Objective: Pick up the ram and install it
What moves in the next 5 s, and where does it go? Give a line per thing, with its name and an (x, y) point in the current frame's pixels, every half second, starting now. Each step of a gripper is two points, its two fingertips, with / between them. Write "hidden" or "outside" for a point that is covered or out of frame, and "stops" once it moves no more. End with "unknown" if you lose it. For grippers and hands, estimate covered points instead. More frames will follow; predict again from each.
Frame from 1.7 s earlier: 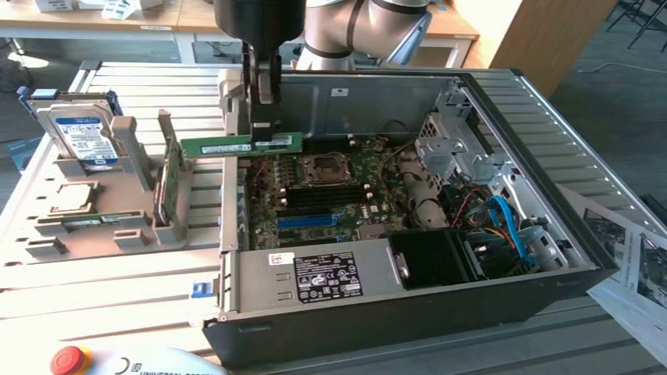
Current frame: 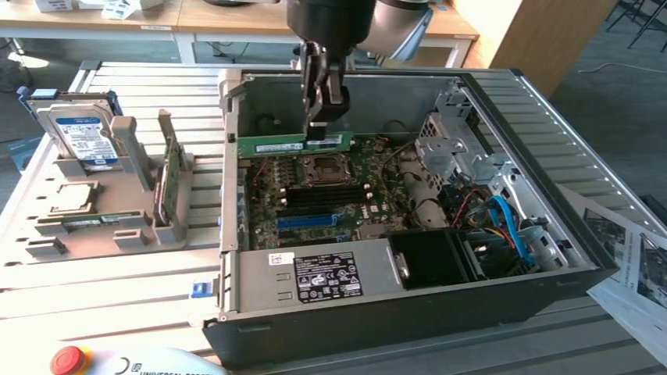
green RAM stick: (294, 145) (307, 144) (321, 144) (337, 144) (346, 144) stops
gripper: (311, 138)/(312, 139) (326, 138)/(326, 139) (340, 138)/(341, 138) (354, 137)/(355, 138) (365, 137)/(366, 138) stops

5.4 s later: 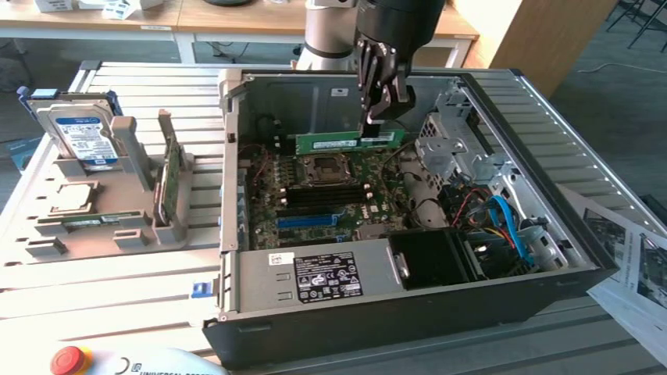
green RAM stick: (350, 143) (349, 141) (348, 138) (347, 136) (346, 133) (344, 130) stops
gripper: (366, 135)/(366, 136) (365, 134)/(366, 135) (364, 131)/(364, 132) (363, 128)/(363, 129) (361, 125)/(362, 126) (360, 123)/(360, 123) (359, 120)/(359, 121) stops

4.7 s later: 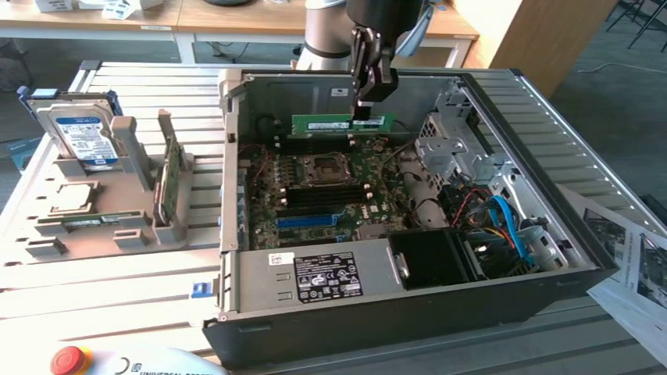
green RAM stick: (342, 125) (342, 127) (342, 128) (342, 130) (341, 133) (340, 136) (339, 139) (339, 143) (338, 145) (337, 148) (336, 152)
gripper: (358, 117)/(358, 118) (358, 118)/(358, 119) (357, 121)/(357, 122) (357, 124)/(357, 125) (356, 127)/(356, 128) (355, 130)/(355, 131) (354, 133)/(354, 134) (353, 136)/(353, 137) (352, 140)/(352, 140) (351, 143)/(351, 144) (349, 147)/(349, 148)

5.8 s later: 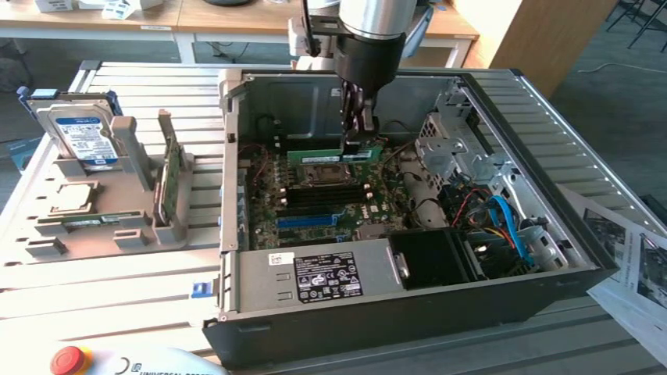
green RAM stick: (335, 157) (333, 161) (332, 164) (330, 168) (330, 171) (329, 174) (328, 177) (327, 181) (326, 185) stops
gripper: (347, 152)/(347, 153) (345, 157)/(345, 157) (344, 161)/(344, 161) (342, 164)/(342, 165) (341, 168)/(341, 169) (340, 171)/(340, 172) (339, 174)/(339, 175) (338, 177)/(338, 178) (337, 180)/(337, 181) stops

